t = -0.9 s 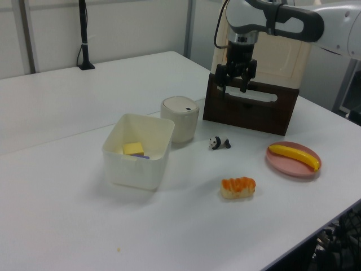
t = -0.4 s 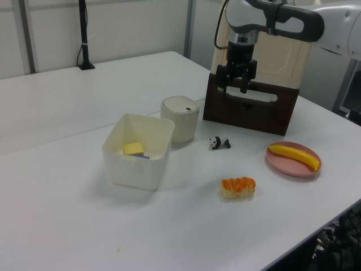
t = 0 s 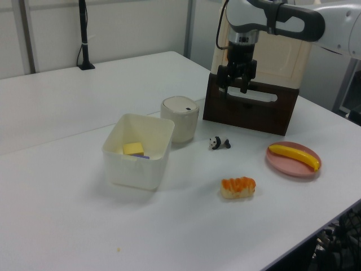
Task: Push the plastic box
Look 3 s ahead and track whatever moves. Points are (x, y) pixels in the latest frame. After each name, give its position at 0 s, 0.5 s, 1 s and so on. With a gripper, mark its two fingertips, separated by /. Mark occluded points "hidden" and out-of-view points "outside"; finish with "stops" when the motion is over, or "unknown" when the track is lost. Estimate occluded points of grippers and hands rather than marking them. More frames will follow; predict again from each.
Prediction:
translucent plastic box: (139, 151) (139, 151) (139, 151) (139, 151) (131, 151) (127, 151) (127, 151)
black robot gripper: (223, 98)/(244, 93) (224, 114)/(233, 105) (207, 136)/(209, 123) (186, 152)/(186, 137) (167, 158)/(169, 142) (162, 150)/(165, 134) (199, 126)/(214, 116)

